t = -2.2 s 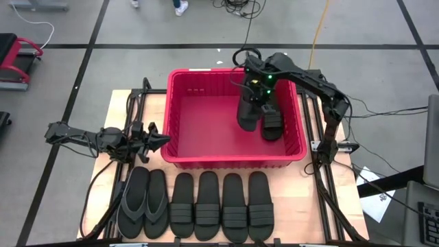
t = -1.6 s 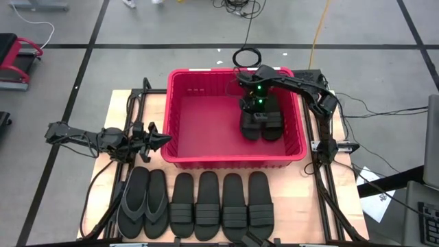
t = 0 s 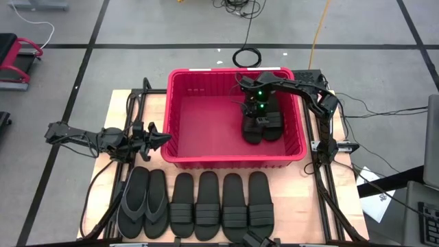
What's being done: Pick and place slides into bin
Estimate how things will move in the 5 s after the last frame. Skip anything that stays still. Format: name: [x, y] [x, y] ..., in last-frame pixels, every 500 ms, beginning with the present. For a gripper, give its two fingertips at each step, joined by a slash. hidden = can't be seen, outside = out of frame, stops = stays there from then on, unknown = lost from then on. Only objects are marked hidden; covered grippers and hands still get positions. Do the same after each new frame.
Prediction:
robot's right gripper: [255, 126]/[255, 126] [254, 125]/[254, 125] [252, 123]/[251, 121] [249, 120]/[249, 115] [252, 115]/[252, 108] [243, 112]/[243, 107] [234, 120]/[234, 120] [233, 119]/[233, 119] [234, 122]/[234, 122] [244, 121]/[244, 121] [241, 117]/[241, 117]

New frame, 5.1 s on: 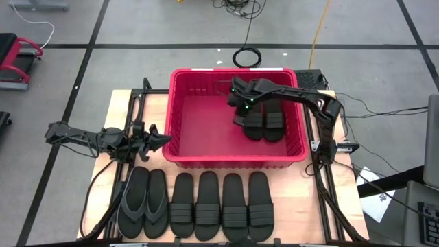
robot's left gripper: [171, 139]/[171, 140] [171, 141]/[170, 142] [169, 144]/[169, 145] [165, 136]/[165, 137] [194, 141]/[193, 143] [229, 171]/[229, 173] [251, 193]/[251, 195] [262, 199]/[259, 212] [263, 206]/[261, 220] [260, 201]/[260, 214] [257, 204]/[256, 217]
robot's right gripper: [236, 115]/[236, 115] [232, 98]/[232, 98] [241, 132]/[241, 132] [256, 144]/[256, 144] [281, 138]/[281, 138] [285, 138]/[285, 138] [285, 136]/[285, 136] [290, 137]/[290, 137] stops

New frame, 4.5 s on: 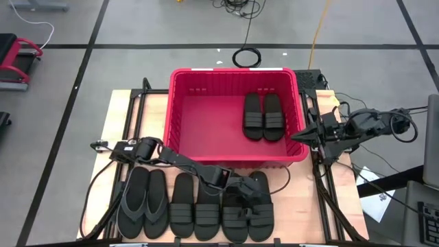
black slide sandal: [260, 207] [260, 207] [260, 207] [254, 216] [237, 193] [230, 164] [231, 138] [232, 111] [231, 110] [231, 114] [231, 116]
robot's left gripper: [260, 201]/[260, 214] [257, 204]/[256, 217] [257, 212]/[257, 216] [250, 234]/[250, 234] [229, 203]/[229, 203] [192, 191]/[192, 191] [195, 129]/[195, 129] [230, 110]/[230, 110] [226, 122]/[226, 122] stops
robot's right gripper: [290, 138]/[290, 138] [290, 138]/[290, 138] [290, 138]/[290, 138] [290, 138]/[290, 138] [291, 137]/[291, 137] [290, 137]/[290, 137] [285, 130]/[285, 130] [286, 126]/[286, 126] [287, 120]/[287, 120] stops

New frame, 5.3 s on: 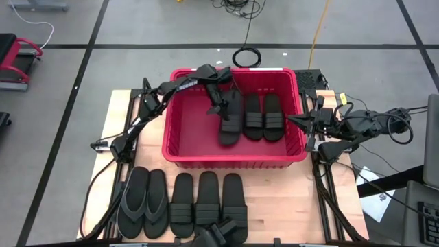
robot's left gripper: [227, 121]/[227, 121] [228, 122]/[228, 122] [227, 121]/[226, 123] [227, 121]/[226, 124] [228, 108]/[227, 114] [212, 110]/[212, 111] [208, 142]/[208, 142] [183, 143]/[183, 143] [159, 123]/[159, 123] [168, 130]/[168, 131] [170, 129]/[170, 129]
robot's right gripper: [287, 117]/[287, 117] [287, 117]/[287, 117] [287, 117]/[287, 117] [287, 117]/[287, 117] [287, 117]/[287, 117] [287, 119]/[287, 119] [288, 122]/[288, 122] [286, 123]/[286, 123] [280, 127]/[280, 127] [273, 138]/[273, 136] [267, 165]/[264, 156]

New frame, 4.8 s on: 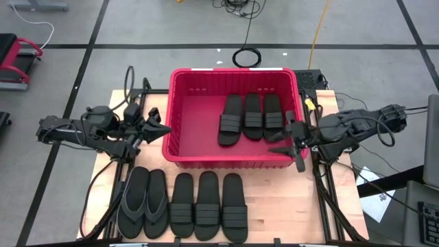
black slide sandal: [235, 208] [235, 208] [235, 208] [235, 208] [235, 208] [235, 208] [235, 208] [235, 208] [235, 210] [238, 213] [246, 208]
robot's left gripper: [170, 130]/[170, 130] [172, 130]/[171, 131] [177, 133]/[177, 134] [171, 128]/[171, 128] [164, 137]/[163, 137] [164, 137]/[164, 137] [164, 137]/[164, 137] [164, 137]/[164, 138] [166, 138]/[165, 139] stops
robot's right gripper: [268, 150]/[267, 142] [258, 181]/[255, 171] [257, 189]/[254, 180] [249, 209]/[246, 201] [237, 216]/[236, 208] [237, 213]/[237, 206] [238, 212]/[237, 204] [240, 216]/[240, 209] [239, 217]/[239, 217] [250, 232]/[250, 232] [250, 216]/[250, 216]

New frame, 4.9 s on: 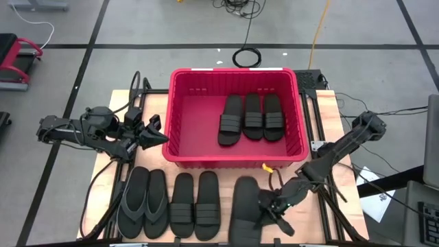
black slide sandal: [246, 218] [248, 168] [243, 112] [224, 103] [211, 112] [207, 117] [208, 118] [209, 121] [209, 125] [209, 127] [209, 132]
robot's left gripper: [167, 139]/[167, 140] [169, 133]/[169, 134] [172, 133]/[171, 134] [174, 147]/[174, 148] [176, 142]/[175, 143] [176, 138]/[176, 139] stops
robot's right gripper: [253, 226]/[253, 226] [257, 183]/[257, 183] [253, 110]/[253, 110] [223, 109]/[223, 109] [213, 113]/[213, 113] [210, 121]/[210, 121] [210, 120]/[210, 120] [211, 125]/[211, 125] [211, 130]/[211, 130] [212, 128]/[211, 127] [211, 129]/[210, 126]

